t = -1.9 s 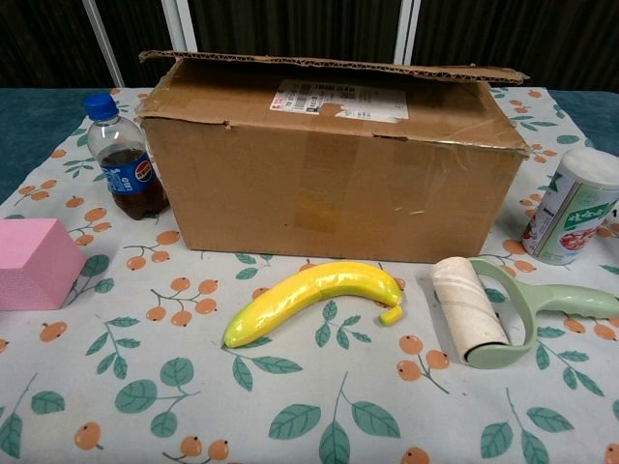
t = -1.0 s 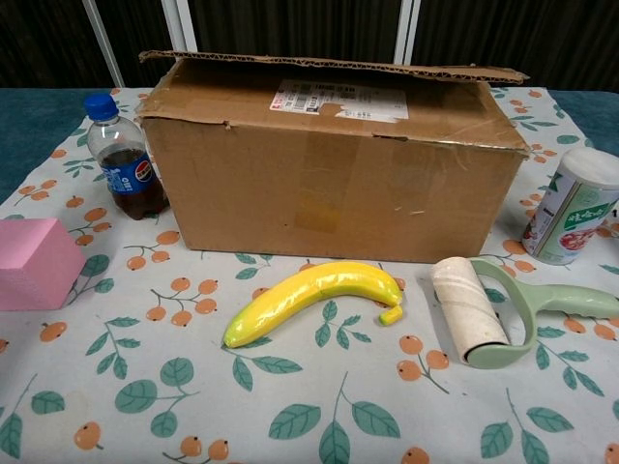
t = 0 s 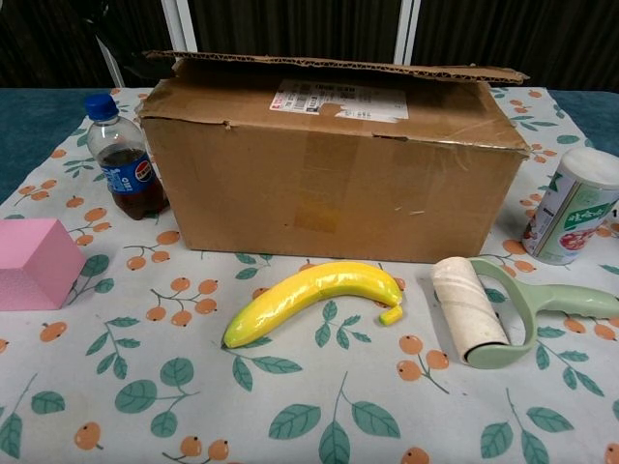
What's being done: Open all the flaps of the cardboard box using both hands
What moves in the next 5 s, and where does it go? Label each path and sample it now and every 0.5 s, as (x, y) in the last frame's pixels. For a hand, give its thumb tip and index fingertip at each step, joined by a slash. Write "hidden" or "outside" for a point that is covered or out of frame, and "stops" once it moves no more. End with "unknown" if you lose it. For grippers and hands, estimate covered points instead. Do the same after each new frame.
left robot hand: (145, 73)/(175, 73) outside outside outside outside (226, 15)/(244, 28) (231, 38)/(245, 58) (224, 37)/(240, 60) (221, 21)/(242, 44) outside outside

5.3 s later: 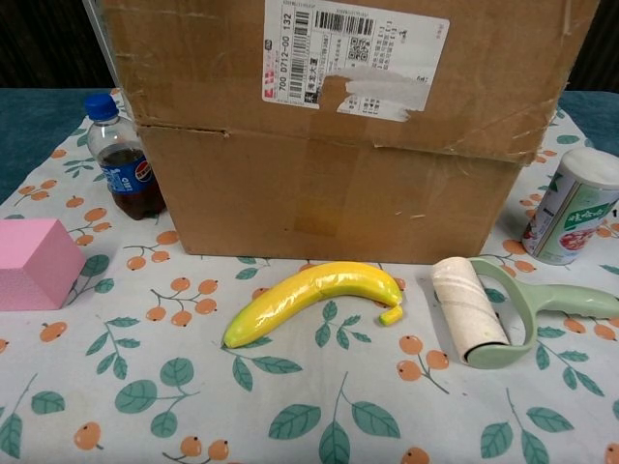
brown cardboard box: (332, 155) (331, 162) (329, 174) (329, 174) (329, 174) (329, 174) (329, 174) (329, 174) (329, 174) (330, 174) (334, 174)
right robot hand: outside outside outside outside outside outside outside (382, 63)/(335, 79) (377, 80)/(330, 94) (378, 92)/(330, 106) (393, 73)/(352, 86)

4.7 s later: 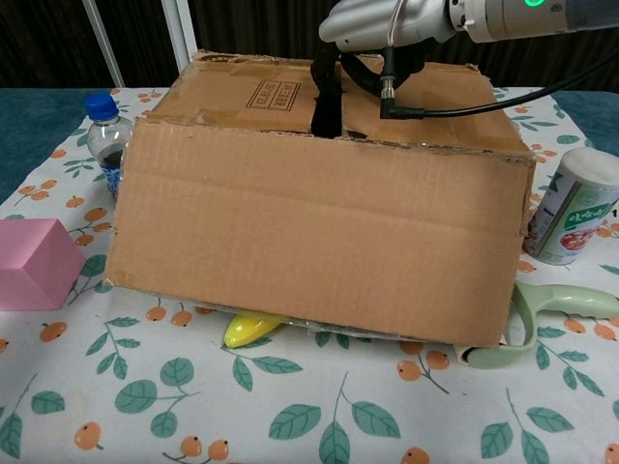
brown cardboard box: (332, 174) (336, 174) (336, 174) (337, 174) (337, 174) (337, 173) (364, 170) (387, 167) stops
right robot hand: (381, 95)/(333, 110) (400, 58)/(366, 70) (418, 19)/(395, 39) (444, 8)/(418, 22) (469, 1)/(442, 8) outside outside outside outside outside outside

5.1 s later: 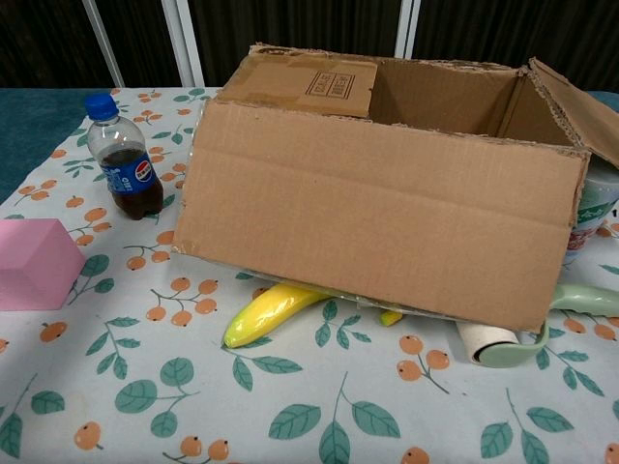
brown cardboard box: (392, 166) (392, 166) (392, 166) (392, 166) (392, 166) (392, 166) (392, 166) (384, 166) (378, 166) stops
left robot hand: outside outside outside outside (288, 14)/(366, 21) (342, 72)/(400, 79) (364, 100)/(391, 115) (351, 70)/(360, 85) (334, 17)/(339, 37) outside outside

